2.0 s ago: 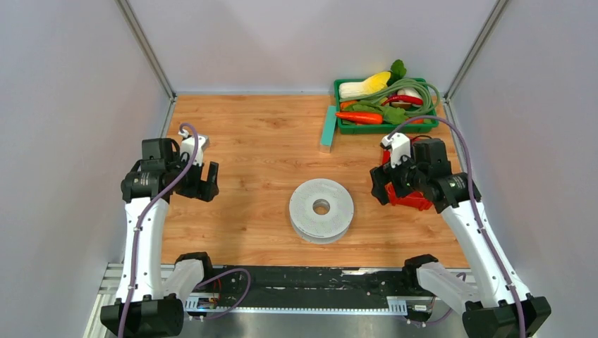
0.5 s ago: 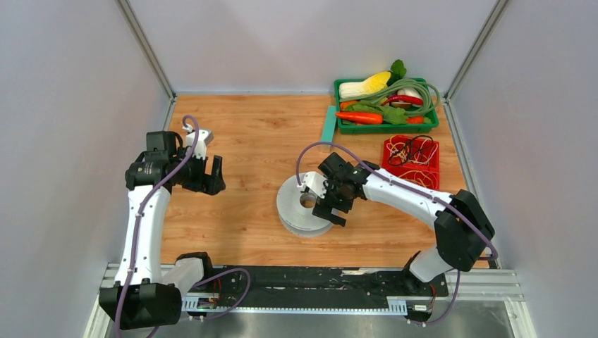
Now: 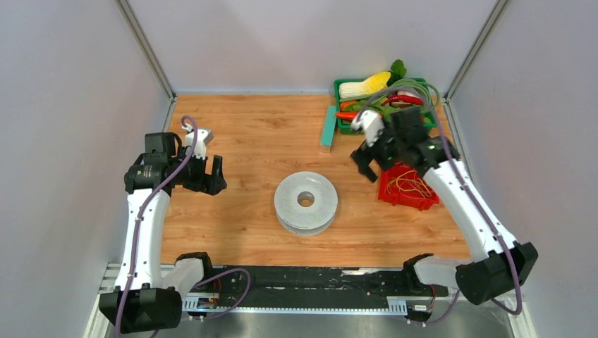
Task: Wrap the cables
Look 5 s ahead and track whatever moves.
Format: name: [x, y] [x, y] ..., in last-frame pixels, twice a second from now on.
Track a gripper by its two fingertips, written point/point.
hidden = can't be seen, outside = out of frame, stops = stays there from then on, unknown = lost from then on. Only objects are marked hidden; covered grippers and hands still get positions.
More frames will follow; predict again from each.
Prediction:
black cable: [411, 150] [411, 150] [411, 150] [411, 150] [411, 150] [410, 149] [416, 141] [410, 130] [390, 116] [351, 149] [341, 171]
robot's left gripper: [204, 179]/[226, 185] [207, 174]/[229, 179] [207, 169]/[229, 173] [208, 169]/[230, 173] [209, 170]/[230, 174] [209, 169]/[231, 173] [208, 169]/[230, 173] [207, 168]/[230, 172] [213, 153]/[234, 162] [253, 151]/[261, 179] [313, 184]/[306, 195]
robot's right gripper: [360, 173]/[377, 150] [399, 150]/[418, 148] [401, 146]/[415, 150] [406, 146]/[417, 152] [403, 144]/[413, 149] [404, 143]/[406, 144] [415, 128]/[415, 128] [411, 116]/[411, 116] [397, 93]/[397, 93] [351, 128]/[351, 128] [333, 150]/[333, 150]

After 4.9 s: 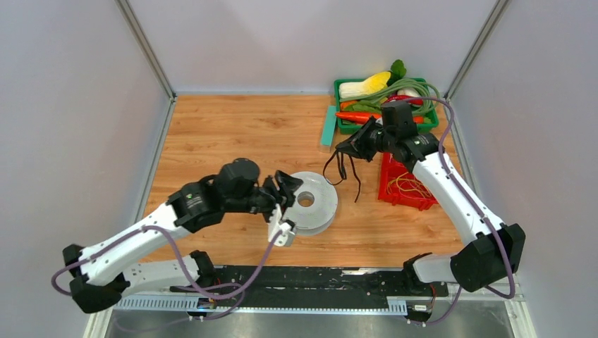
black cable: [343, 170] [330, 178] [330, 188] [322, 192] [320, 193] [318, 193] [316, 193] [314, 193] [315, 195] [318, 185] [287, 176]
robot's left gripper: [302, 183]/[296, 196] [331, 182]/[324, 188] [322, 191]/[313, 195] [323, 195]/[314, 198] [327, 192]/[318, 195] [322, 195]/[312, 198] [321, 195]/[312, 198] [320, 198]/[312, 200] [322, 190]/[318, 191] [320, 183]/[320, 183] [299, 110]/[299, 110]
robot's right gripper: [337, 147]/[337, 147] [324, 159]/[324, 159] [321, 171]/[321, 171] [311, 177]/[311, 177] [310, 179]/[310, 179] [309, 178]/[309, 178] [308, 177]/[308, 177] [308, 175]/[308, 175] [308, 177]/[309, 177] [315, 153]/[328, 175] [351, 133]/[362, 144]

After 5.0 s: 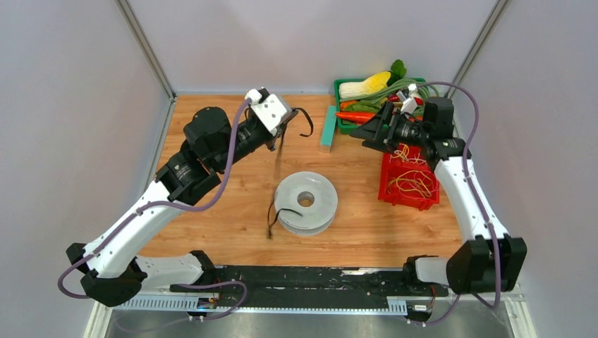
black cable: [284, 176] [271, 170] [268, 159] [260, 149] [253, 131] [242, 113] [249, 129] [241, 132] [231, 127] [260, 132] [277, 140]
robot's left gripper: [299, 111]/[299, 111] [294, 122]/[294, 122] [280, 104]/[280, 104] [233, 71]/[233, 71] [242, 53]/[242, 53] [215, 51]/[215, 51] [221, 34]/[221, 34] [211, 38]/[211, 38] [171, 13]/[171, 13] [175, 60]/[175, 60] [195, 93]/[195, 93]
robot's right gripper: [351, 133]/[362, 142] [332, 158]/[342, 135] [297, 193]/[303, 163] [292, 223]/[294, 191] [284, 264]/[276, 231] [268, 244]/[268, 212] [275, 248]/[275, 216] [254, 261]/[249, 243] [284, 233]/[284, 233] [362, 207]/[362, 207] [386, 206]/[386, 206]

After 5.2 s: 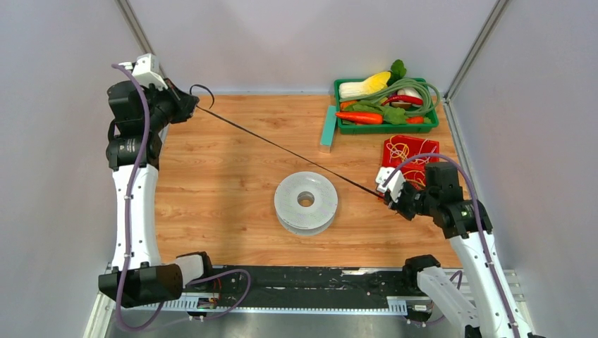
black cable: [281, 144] [292, 167] [305, 186] [314, 190] [318, 188] [324, 183] [327, 180] [331, 181] [355, 168] [357, 178] [361, 192]
robot's left gripper: [194, 97]/[194, 97] [244, 117]/[244, 117] [296, 149]/[296, 149] [308, 160]/[308, 160] [310, 165]/[310, 165] [282, 152]/[289, 159] [298, 155]/[301, 169] [289, 142]/[298, 156] [273, 178]/[284, 180] [286, 184]/[290, 183] [294, 193]/[294, 193]
robot's right gripper: [386, 203]/[386, 203] [369, 208]/[376, 194] [344, 192]/[353, 167] [309, 191]/[313, 165] [303, 173]/[304, 169] [337, 144]/[337, 144] [337, 150]/[337, 150] [336, 161]/[336, 161] [408, 126]/[408, 126] [409, 130]/[409, 130] [377, 143]/[377, 143]

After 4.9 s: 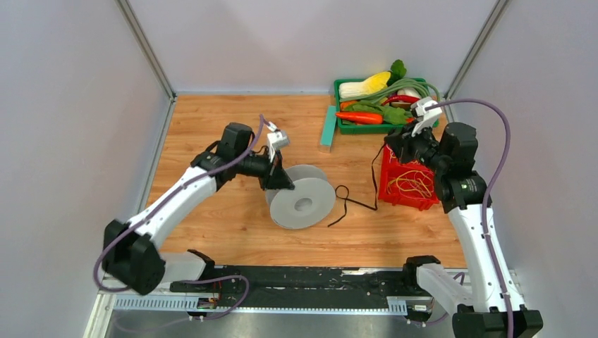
grey cable spool: [301, 197] [295, 214] [291, 214] stops
black cable: [364, 190] [340, 203] [338, 209] [335, 212] [334, 208] [334, 205] [333, 203] [329, 206] [322, 207] stops
robot's left gripper: [294, 187]/[294, 187] [289, 214]/[289, 215] [272, 185]/[275, 203] [278, 190]/[279, 194] [278, 189]/[278, 189] [280, 190]/[280, 190] [280, 192]/[280, 192] [281, 192]/[281, 192] [281, 191]/[281, 192] [264, 184]/[268, 193] [278, 195]/[281, 201]
robot's right gripper: [386, 138]/[386, 138] [337, 188]/[337, 188] [325, 200]/[325, 200] [308, 202]/[308, 202] [323, 192]/[323, 192] [307, 202]/[307, 202] [334, 185]/[334, 185] [310, 204]/[310, 204] [291, 203]/[291, 203] [286, 193]/[286, 193] [283, 190]/[283, 190]

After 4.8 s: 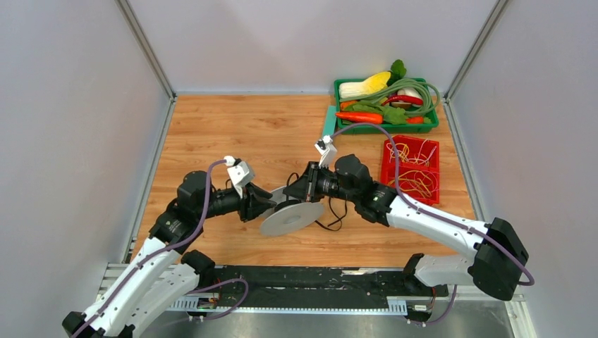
robot's left gripper: [272, 196]/[276, 202] [284, 192]/[286, 195] [284, 192]/[287, 195] [284, 194]/[288, 198] [285, 199]/[288, 203] [288, 197]/[289, 198] [282, 204]/[282, 204] [277, 208]/[277, 208] [274, 211]/[274, 211] [274, 210]/[274, 210] [270, 202]/[272, 213]
robot's right gripper: [284, 191]/[284, 191] [282, 190]/[282, 190] [282, 189]/[282, 189] [282, 191]/[282, 191] [281, 189]/[281, 189] [281, 188]/[281, 188] [289, 189]/[300, 186] [300, 200]/[302, 177] [289, 200]/[286, 181] [287, 203]/[283, 193] [290, 201]/[290, 201]

